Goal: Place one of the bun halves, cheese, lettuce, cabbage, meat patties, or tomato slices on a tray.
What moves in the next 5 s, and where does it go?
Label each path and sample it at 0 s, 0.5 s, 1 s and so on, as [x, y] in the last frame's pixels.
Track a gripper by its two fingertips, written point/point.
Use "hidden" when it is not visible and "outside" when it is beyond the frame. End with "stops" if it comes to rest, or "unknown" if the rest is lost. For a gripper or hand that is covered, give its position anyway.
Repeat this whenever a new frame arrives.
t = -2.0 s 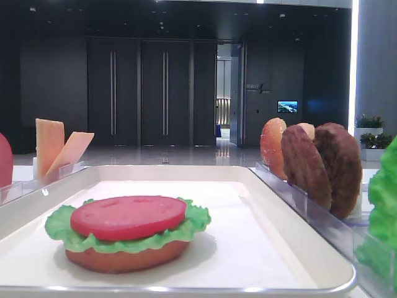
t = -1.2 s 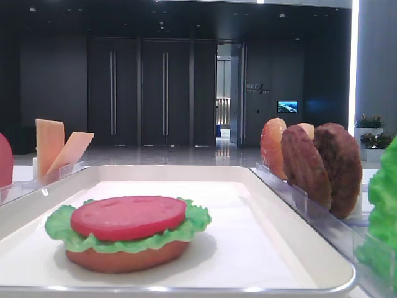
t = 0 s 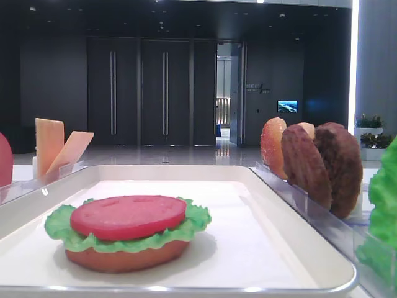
robot's right gripper: outside outside [316, 12]/[381, 34] [211, 35]/[280, 55] [212, 94]/[277, 103] [225, 113]/[286, 118] [212, 138]/[271, 145] [222, 147]/[280, 152] [239, 163]/[286, 163] [256, 164]/[280, 164] [264, 167]/[277, 166]

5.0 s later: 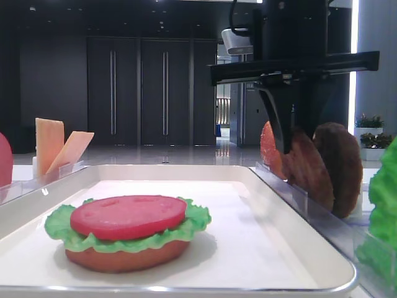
brown meat patty: [308, 171] [272, 115] [237, 58] [118, 19] [91, 74] [99, 140] [99, 172] [100, 183] [105, 192] [110, 201] [114, 206]
robot's right gripper: [264, 167]/[277, 166] [264, 123]/[278, 123] [221, 22]/[236, 29] outside [61, 12]/[75, 29] [79, 104]/[93, 117] [77, 141]/[90, 153] [79, 143]/[92, 155] [89, 107]/[151, 153] [192, 2]/[243, 47] [393, 44]/outside

